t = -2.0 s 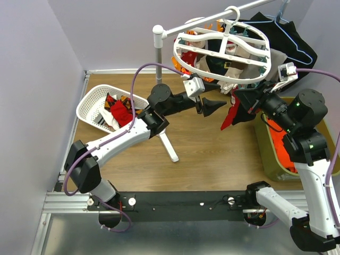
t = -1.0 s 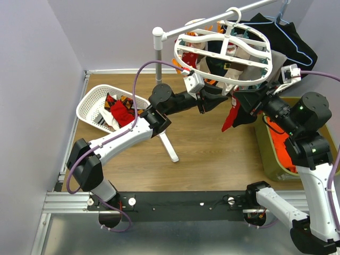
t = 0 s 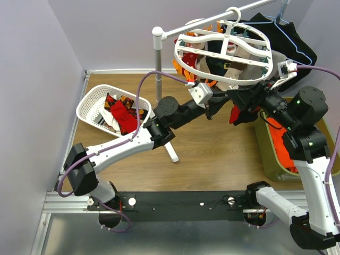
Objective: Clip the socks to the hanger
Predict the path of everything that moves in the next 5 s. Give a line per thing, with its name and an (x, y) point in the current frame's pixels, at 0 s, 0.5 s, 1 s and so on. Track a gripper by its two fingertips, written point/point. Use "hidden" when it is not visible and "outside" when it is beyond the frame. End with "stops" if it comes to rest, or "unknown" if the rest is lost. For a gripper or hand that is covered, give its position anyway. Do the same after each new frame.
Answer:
robot's left gripper: (228, 93)/(231, 96) (228, 94)/(231, 97) (226, 94)/(233, 102) (199, 95)/(212, 105) (136, 105)/(149, 103) (113, 111)/(121, 107) (116, 113)/(121, 110) (115, 106)/(115, 106) (121, 125)/(128, 122) (114, 110)/(121, 107) (119, 114)/(120, 114)

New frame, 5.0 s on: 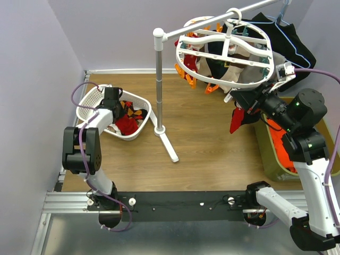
red sock with white pompom: (123, 120) (123, 116) (124, 118) (124, 119) (123, 117) (121, 110) (136, 107) (170, 125) (199, 127) (209, 120) (211, 117)
robot's left gripper: (120, 114)/(120, 114) (113, 101)/(113, 101) (120, 101)/(120, 101) (122, 117)/(130, 115) (126, 118)/(128, 117) (122, 108)/(122, 108) (129, 89)/(129, 89) (170, 111)/(170, 111) (212, 115)/(212, 115) (219, 110)/(219, 110) (220, 106)/(220, 106)

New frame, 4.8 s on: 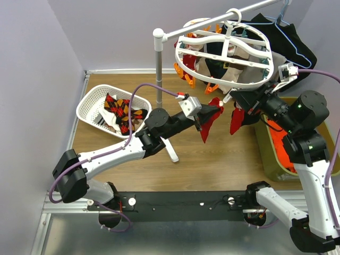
red sock with white pompom: (210, 118) (212, 114) (212, 113) (213, 112) (213, 112) (214, 113) (214, 114) (213, 115) (212, 119) (219, 116) (220, 118)
robot's left gripper: (220, 108)/(220, 108) (221, 104)/(221, 104) (221, 102)/(221, 102) (224, 100)/(224, 100) (224, 100)/(224, 100) (226, 100)/(226, 100) (227, 99)/(227, 99) (227, 99)/(227, 99) (224, 107)/(224, 107) (228, 106)/(228, 106) (230, 106)/(230, 106)

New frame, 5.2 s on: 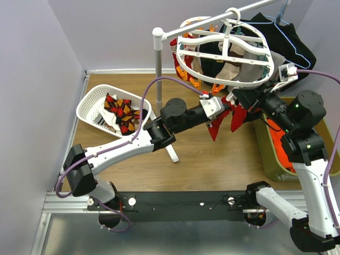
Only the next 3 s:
red sock with white pompom: (220, 117) (220, 116) (220, 113) (227, 112) (227, 114) (222, 114) (222, 115)
robot's left gripper: (230, 106)/(230, 106) (230, 105)/(230, 105) (231, 103)/(231, 103) (229, 97)/(234, 107) (212, 85)/(226, 102) (155, 97)/(173, 106) (107, 121)/(126, 119)
robot's right gripper: (234, 88)/(237, 87) (234, 88)/(236, 87) (234, 88)/(236, 87) (230, 90)/(244, 87) (237, 94)/(255, 89) (263, 110)/(285, 108) (285, 127)/(309, 131)

